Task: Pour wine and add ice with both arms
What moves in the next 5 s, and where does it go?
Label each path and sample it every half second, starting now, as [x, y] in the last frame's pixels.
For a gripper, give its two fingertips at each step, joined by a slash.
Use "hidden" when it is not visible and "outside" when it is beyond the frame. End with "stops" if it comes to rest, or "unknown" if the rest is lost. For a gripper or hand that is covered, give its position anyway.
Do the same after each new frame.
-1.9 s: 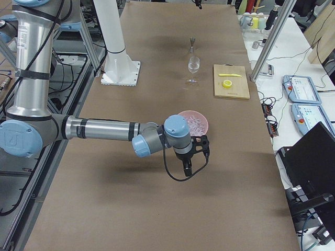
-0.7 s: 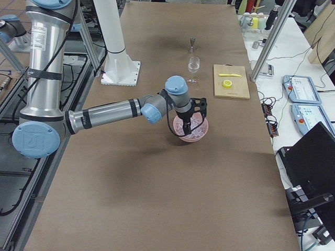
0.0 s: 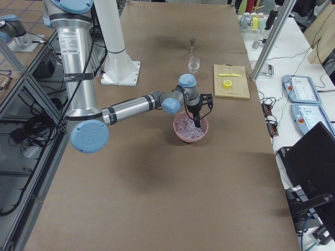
clear ice cube: [193, 131] [193, 131] [193, 131] [193, 130] [192, 128] [192, 120] [192, 99] [192, 79] [192, 64] [192, 61] [193, 59]
robot's right gripper: [198, 116]/[199, 128] [198, 119]/[200, 130] [195, 123]/[195, 133] [193, 124]/[194, 132] [193, 124]/[194, 129] [194, 115]/[194, 119] [199, 90]/[200, 94] [196, 69]/[196, 73] [192, 60]/[191, 63] [194, 57]/[193, 60] [195, 57]/[194, 60]

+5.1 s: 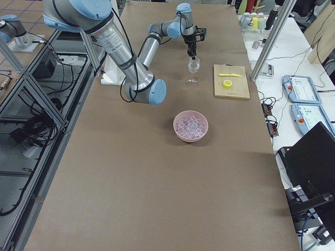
clear ice cube: [193, 59] [194, 60] [194, 63] [194, 67] stops
robot's left gripper: outside outside outside outside outside outside/[187, 0] stops
robot's right gripper: [195, 58]/[194, 61] [195, 58]/[195, 61] [196, 56]/[195, 62] [197, 53]/[195, 62] [204, 56]/[202, 66] [210, 78]/[210, 90] [205, 120]/[210, 134] [180, 165]/[186, 183] [170, 177]/[173, 197] [172, 176]/[176, 196] [173, 173]/[178, 192]

